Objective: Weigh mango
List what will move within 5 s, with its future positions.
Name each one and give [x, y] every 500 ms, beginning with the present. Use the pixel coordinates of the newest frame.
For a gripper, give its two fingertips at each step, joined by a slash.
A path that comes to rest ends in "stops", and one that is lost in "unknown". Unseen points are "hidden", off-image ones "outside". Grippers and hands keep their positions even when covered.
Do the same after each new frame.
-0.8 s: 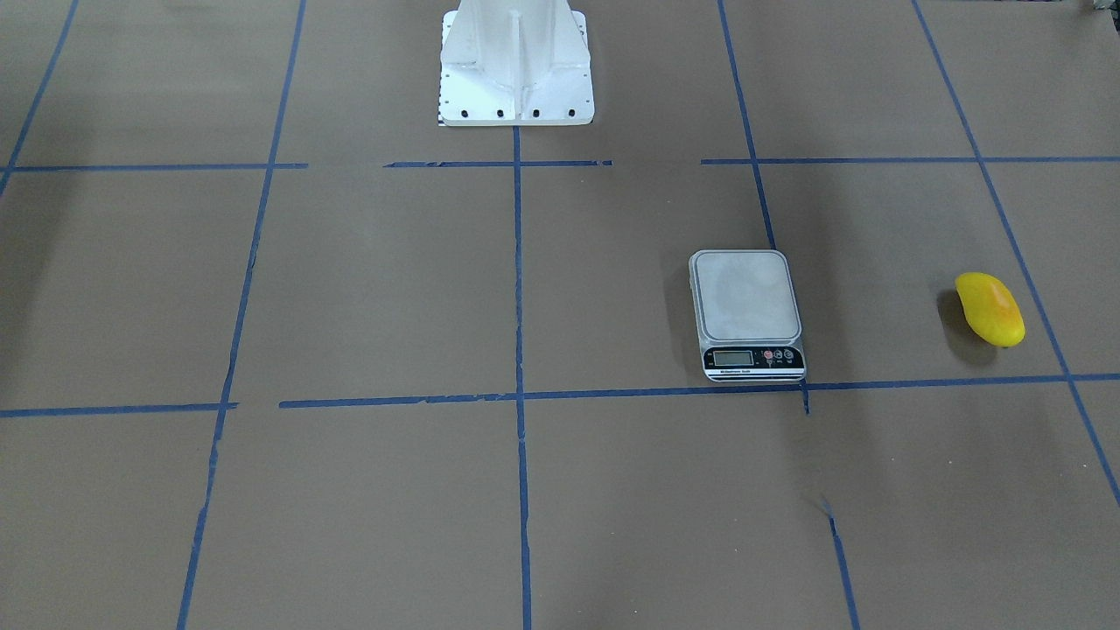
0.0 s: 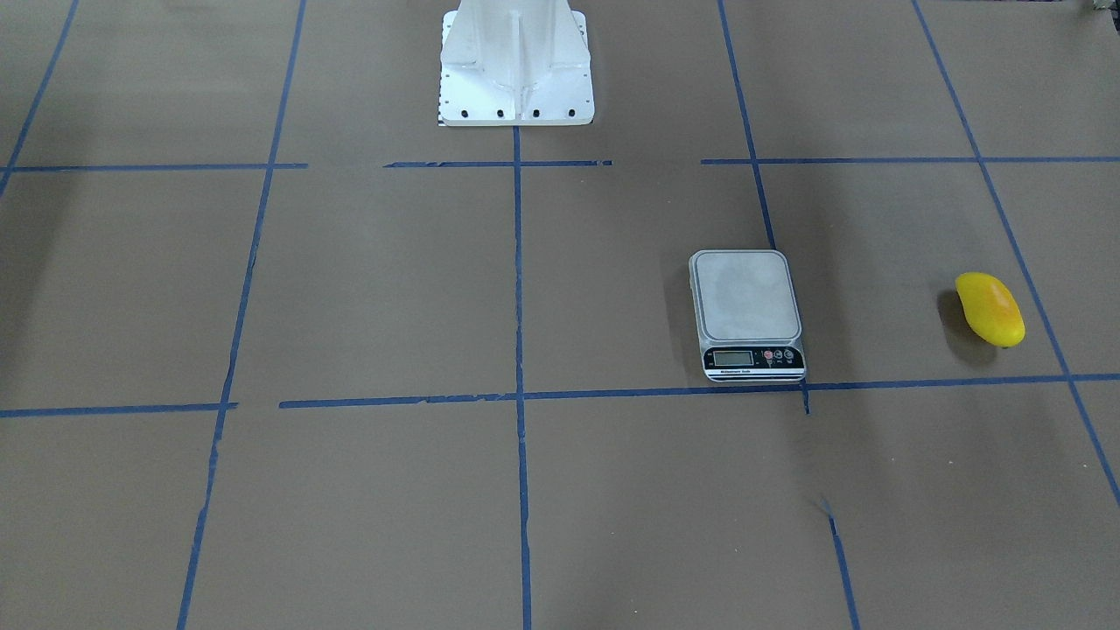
yellow mango: [991, 310] [991, 310] [991, 310] [991, 310] [991, 310] [989, 309] [974, 303] [958, 297] [921, 286] [795, 267] [755, 266]
robot's left gripper: outside outside outside outside/[1099, 263] [1078, 290]/[1021, 291] [1047, 299]/[992, 301] [1012, 307]/[964, 308] [983, 306]/[948, 304] [883, 278]/[848, 275] [775, 264]/[741, 260] [761, 272]/[726, 269]

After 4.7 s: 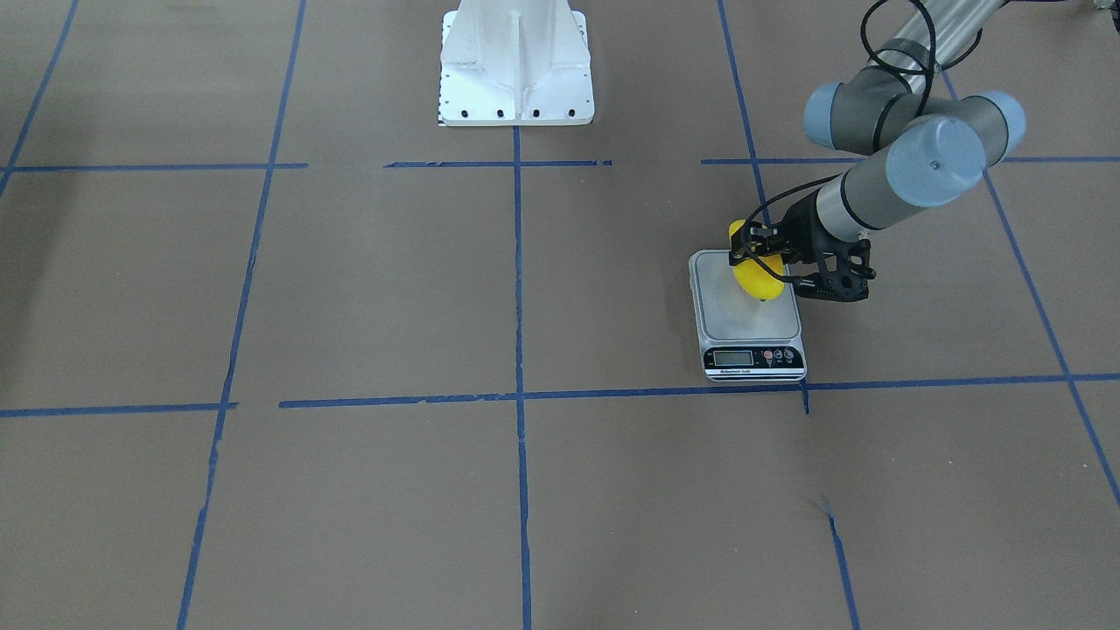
yellow mango: [756, 261] [755, 269] [753, 276] stops
robot's left gripper: [768, 264]/[734, 260] [761, 276]/[726, 272] [764, 282]/[729, 278] [772, 284]/[728, 279] [790, 283]/[736, 278] [891, 272]/[836, 266] [1056, 243]/[999, 236] outside/[1117, 195] outside outside outside

